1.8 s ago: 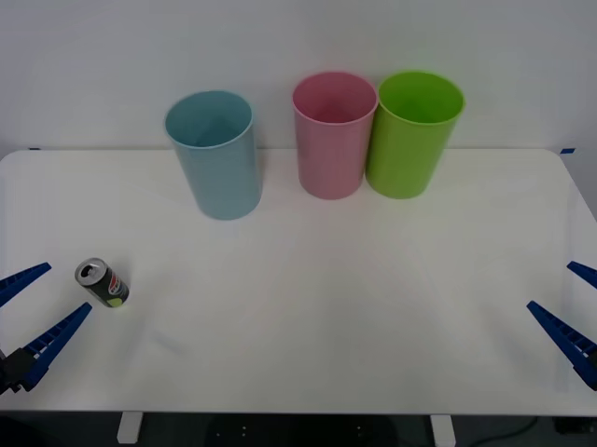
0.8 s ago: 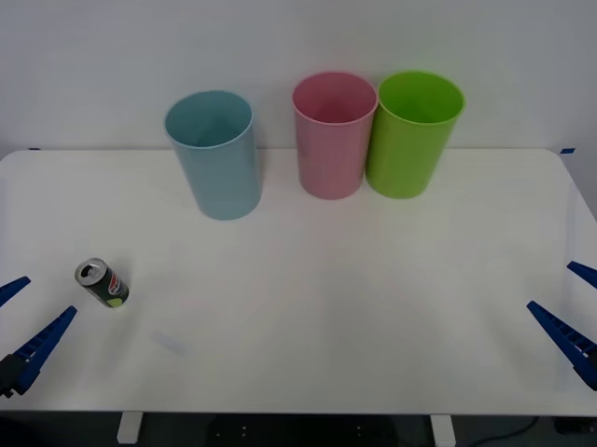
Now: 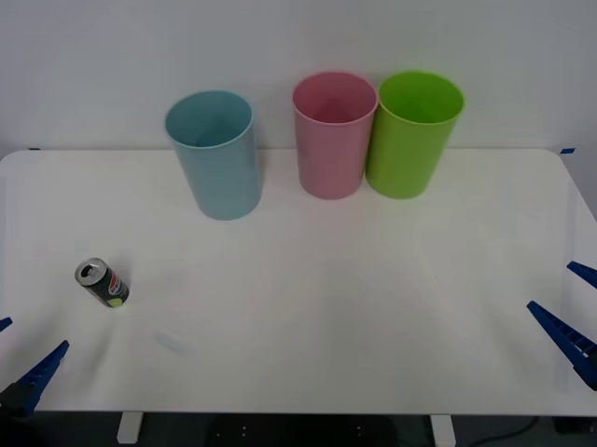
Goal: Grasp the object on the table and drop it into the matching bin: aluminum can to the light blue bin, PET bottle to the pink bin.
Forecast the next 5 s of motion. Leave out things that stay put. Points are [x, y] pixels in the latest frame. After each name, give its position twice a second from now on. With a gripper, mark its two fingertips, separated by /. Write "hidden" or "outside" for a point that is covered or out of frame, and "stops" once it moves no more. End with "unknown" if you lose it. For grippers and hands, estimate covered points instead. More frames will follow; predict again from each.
black Pepsi can: [103, 283] [103, 283] [103, 283] [103, 283] [103, 283] [103, 283] [103, 283] [101, 282] [97, 277] [93, 273] [86, 253]
robot's left gripper: [61, 341]/[8, 321] [76, 338]/[21, 329] [90, 331]/[36, 328] [107, 318]/[57, 316] [117, 304]/[68, 302] [128, 288]/[81, 286] [133, 277]/[87, 276] [124, 276]/[94, 276] [110, 276]/[108, 276] [105, 266]/[102, 266] [98, 246]/[95, 245]

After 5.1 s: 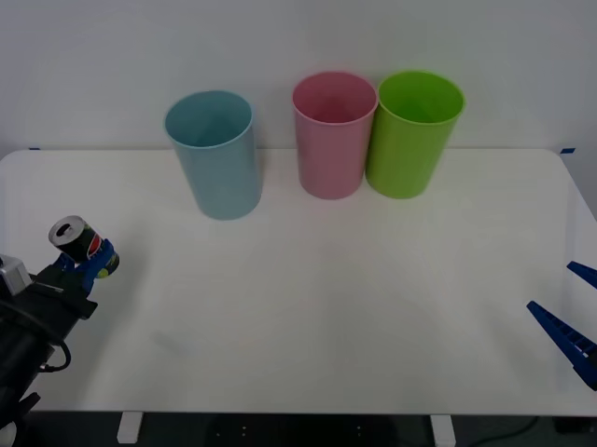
black Pepsi can: [84, 247] [93, 199] [103, 150] [114, 104] [148, 84] [173, 69] [188, 60] [192, 59] [213, 148] hidden hidden
robot's left gripper: [99, 237]/[96, 237] [106, 204]/[103, 203] [113, 153]/[110, 152] [133, 95]/[129, 94] [165, 78]/[162, 77] [188, 64]/[186, 63] [203, 56]/[200, 54] [207, 57]/[200, 54] [227, 65]/[182, 46] [227, 69]/[179, 51] [181, 96]/[134, 79]

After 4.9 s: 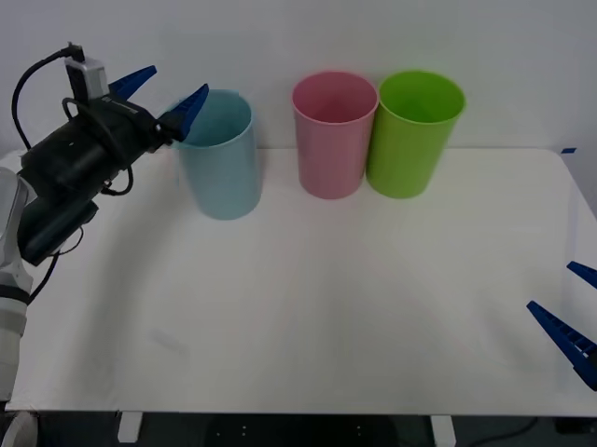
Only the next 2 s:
robot's left gripper: [199, 87]/[151, 71] [133, 128]/[86, 109] [62, 183]/[12, 160] [1, 247]/outside outside

